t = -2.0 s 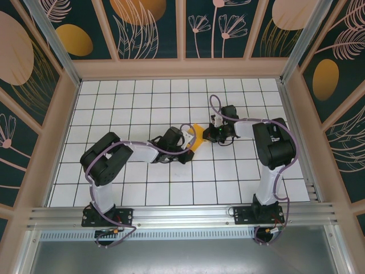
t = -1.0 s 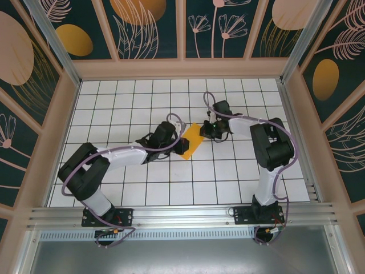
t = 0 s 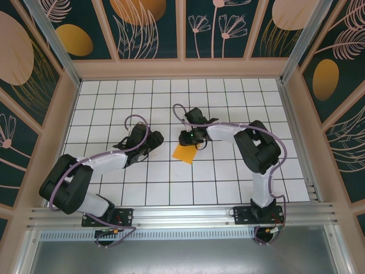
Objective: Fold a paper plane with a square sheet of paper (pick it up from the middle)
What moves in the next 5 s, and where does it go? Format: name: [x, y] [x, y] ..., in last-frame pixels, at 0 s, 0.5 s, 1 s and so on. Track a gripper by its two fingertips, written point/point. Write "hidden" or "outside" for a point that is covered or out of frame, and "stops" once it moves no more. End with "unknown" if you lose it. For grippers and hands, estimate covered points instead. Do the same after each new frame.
robot's left gripper: [151, 143]/[160, 137] [148, 143]/[163, 134] [157, 145]/[171, 138] [173, 151]/[183, 146] [181, 154]/[190, 150] [179, 155]/[191, 151] [181, 154]/[191, 151] [169, 147]/[179, 143] [149, 152]/[161, 144] [149, 152]/[161, 144] [152, 152]/[164, 144]
robot's right gripper: [182, 142]/[185, 142] [195, 128]/[204, 130] [193, 131]/[202, 133] [194, 130]/[201, 131] [195, 129]/[201, 132] [195, 129]/[201, 132] [195, 129]/[201, 131] [191, 127]/[202, 128] [183, 155]/[197, 150] [184, 155]/[196, 150] [185, 152]/[197, 150]

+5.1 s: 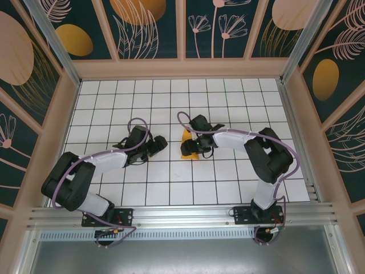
robot's left gripper: [153, 152]/[165, 144] [161, 148]/[171, 141] [171, 146]/[177, 141] [180, 145]/[184, 141] [181, 144]/[185, 140] [182, 145]/[186, 141] [182, 145]/[184, 143] [181, 146]/[184, 143] [179, 147]/[182, 145] [179, 144]/[182, 142] [178, 148]/[179, 147]
robot's right gripper: [185, 152]/[197, 150] [185, 152]/[196, 150] [186, 151]/[196, 150] [187, 150]/[196, 150] [187, 151]/[196, 150] [186, 151]/[196, 150] [188, 142]/[194, 142] [194, 146]/[197, 147] [191, 140]/[194, 141] [191, 140]/[194, 141] [189, 138]/[191, 139]

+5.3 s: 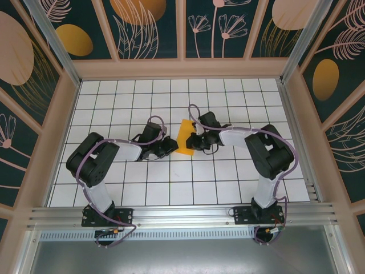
robot's left gripper: [177, 148]/[178, 147] [182, 143]/[185, 141] [183, 144]/[186, 141] [183, 142]/[185, 141] [184, 142]/[184, 142] [184, 141]/[184, 141] [185, 140]/[186, 139] [189, 138]/[190, 137] [190, 139]/[191, 138] stops
robot's right gripper: [187, 146]/[188, 147] [188, 149]/[189, 150] [192, 144]/[194, 145] [189, 143]/[193, 144] [187, 143]/[191, 144] [187, 143]/[187, 144] [193, 141]/[194, 142] [195, 141]/[195, 141] stops

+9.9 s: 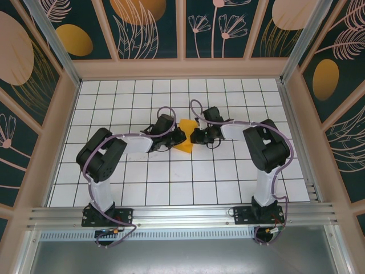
robot's right gripper: [191, 141]/[192, 141] [189, 145]/[190, 145] [189, 145]/[190, 145] [191, 140]/[194, 140] [191, 142]/[193, 142] [191, 143]/[192, 143] [191, 143]/[192, 143] [191, 138]/[194, 139] [188, 148]/[190, 148] [184, 151]/[185, 151] [184, 154]/[185, 154]

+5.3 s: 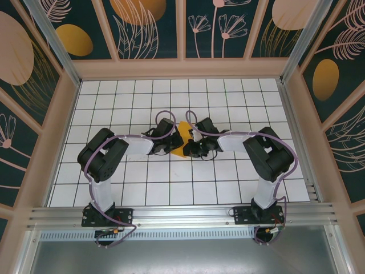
robot's left gripper: [180, 143]/[181, 142] [180, 143]/[180, 143] [179, 143]/[179, 143] [179, 143]/[179, 143] [178, 143]/[179, 143] [176, 143]/[177, 143] [173, 138]/[174, 138] [175, 138]/[176, 138] [174, 141]/[175, 140] [169, 138]/[170, 138] [169, 128]/[170, 128]

